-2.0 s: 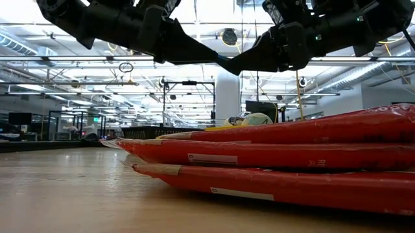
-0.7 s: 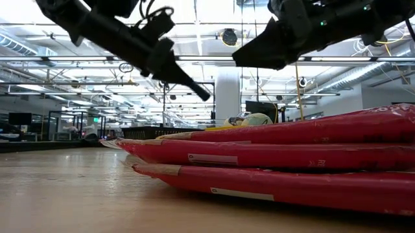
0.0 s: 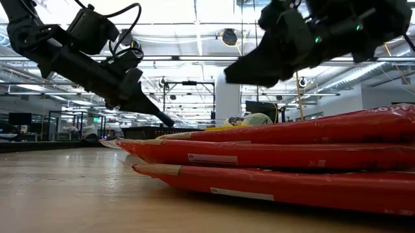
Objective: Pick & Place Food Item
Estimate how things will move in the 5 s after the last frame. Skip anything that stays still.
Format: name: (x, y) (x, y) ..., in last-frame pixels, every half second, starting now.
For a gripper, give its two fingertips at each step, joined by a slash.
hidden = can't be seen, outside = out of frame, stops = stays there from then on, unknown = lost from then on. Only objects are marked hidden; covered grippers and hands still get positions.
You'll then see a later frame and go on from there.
blue snack bar: (161, 117) (162, 126) (164, 128) stops
robot's right gripper: (229, 74)/(229, 79) (214, 128)/(214, 126) (226, 146)/(220, 143) (226, 148)/(222, 145) (231, 152)/(227, 150) (230, 147)/(227, 145) (222, 103)/(221, 103) (208, 119)/(208, 119) (211, 144)/(212, 140) (223, 153)/(222, 149) (225, 153)/(223, 151)

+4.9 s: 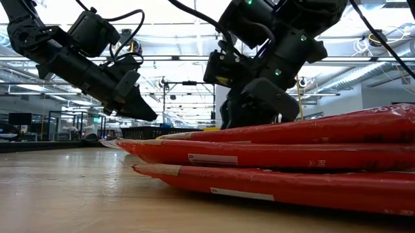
small purple snack: hidden hidden (187, 90) (181, 77) (179, 70) (181, 70) (183, 70) (168, 97) (157, 116) hidden hidden
robot's left gripper: (155, 119)/(158, 117) (155, 118)/(158, 116) (171, 98)/(174, 87) (182, 82)/(186, 60) (182, 81)/(186, 64) (183, 78)/(185, 66) (184, 74)/(184, 70) (171, 98)/(172, 96) (157, 118)/(159, 116) stops
robot's right gripper: (225, 153)/(222, 151) (217, 145)/(216, 144) (204, 98)/(204, 95) (191, 80)/(192, 77) (189, 73)/(190, 70) (188, 72)/(190, 69) (188, 71)/(190, 68) (202, 57)/(206, 57) (216, 52)/(220, 53) (216, 50)/(219, 52) (260, 15)/(243, 37)

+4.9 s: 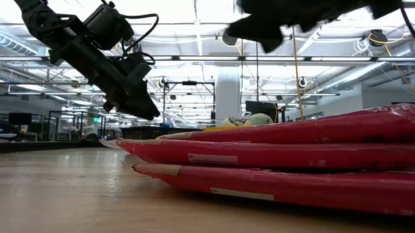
red popcorn packet: (311, 129) (311, 129) (310, 128) (287, 102) (264, 76) (233, 61) (206, 54) (195, 64) (189, 59) (187, 55) (192, 68)
robot's left gripper: (155, 118)/(160, 115) (155, 118)/(160, 115) (154, 119)/(161, 114) (155, 118)/(161, 114) (155, 118)/(161, 114) (179, 80)/(182, 74) (177, 34)/(181, 34) (193, 22)/(195, 17) (193, 21)/(195, 14) (202, 28)/(203, 23) (196, 27)/(197, 26)
robot's right gripper: (238, 14)/(229, 32) outside/(346, 32) (414, 127)/(353, 106) (364, 125)/(345, 117) (305, 48)/(305, 48) outside (238, 29)/(238, 29) (223, 42)/(223, 42) (220, 33)/(220, 33) stops

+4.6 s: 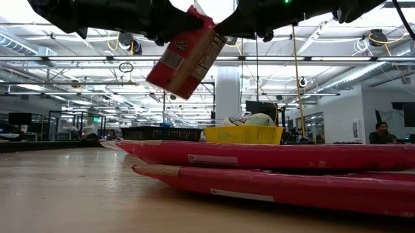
red popcorn packet: (187, 54) (192, 71) (198, 87) (202, 105) (202, 121) (202, 125) hidden hidden hidden hidden hidden
robot's left gripper: (202, 28)/(203, 23) (195, 27)/(195, 27) (209, 52)/(210, 52) (224, 98)/(224, 98) (218, 108)/(219, 110) (220, 106)/(221, 109) (210, 111)/(215, 118) (210, 112)/(217, 119) (213, 111)/(221, 113) (205, 52)/(207, 42) (182, 48)/(178, 32)
robot's right gripper: (218, 32)/(218, 32) (222, 28)/(223, 28) (235, 25)/(235, 25) (236, 28)/(236, 28) (236, 27)/(236, 27) (236, 27)/(236, 27) (236, 27)/(236, 27) (236, 27)/(236, 27) (236, 28)/(237, 28) (237, 31)/(237, 31) (301, 34)/(301, 35)

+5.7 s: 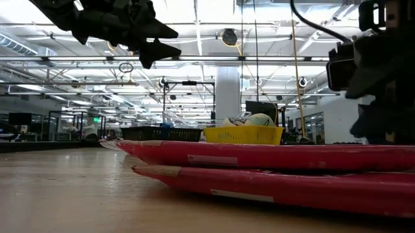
red popcorn packet: (276, 155) (276, 156) (276, 157) (261, 117) (262, 75) (279, 42) (268, 14) (245, 0) (259, 5) (250, 1) (240, 5)
robot's left gripper: (181, 52)/(177, 36) (181, 55)/(179, 41) (180, 57)/(178, 43) (180, 57)/(178, 43) (180, 56)/(179, 42) (181, 48)/(176, 33) (190, 30)/(180, 9) (216, 15)/outside outside outside outside
robot's right gripper: (346, 90)/(351, 122) (343, 125)/(352, 156) (348, 142)/(351, 155) (322, 124)/(322, 124) (271, 3)/(271, 3) outside outside outside outside outside outside

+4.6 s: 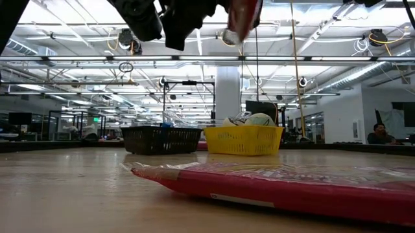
red popcorn packet: (248, 0) (238, 6) (229, 13) (219, 19) (211, 61) (202, 90) (198, 121) (204, 123) (208, 126) (208, 133) (208, 140)
robot's left gripper: outside outside outside outside (211, 47)/(211, 47) (206, 78)/(206, 78) (204, 111)/(204, 111) (211, 108)/(211, 108) (211, 111)/(211, 111) (202, 108)/(203, 109) (207, 55)/(207, 53)
robot's right gripper: outside outside outside outside outside (262, 37)/(261, 38) (259, 45)/(259, 46) stops

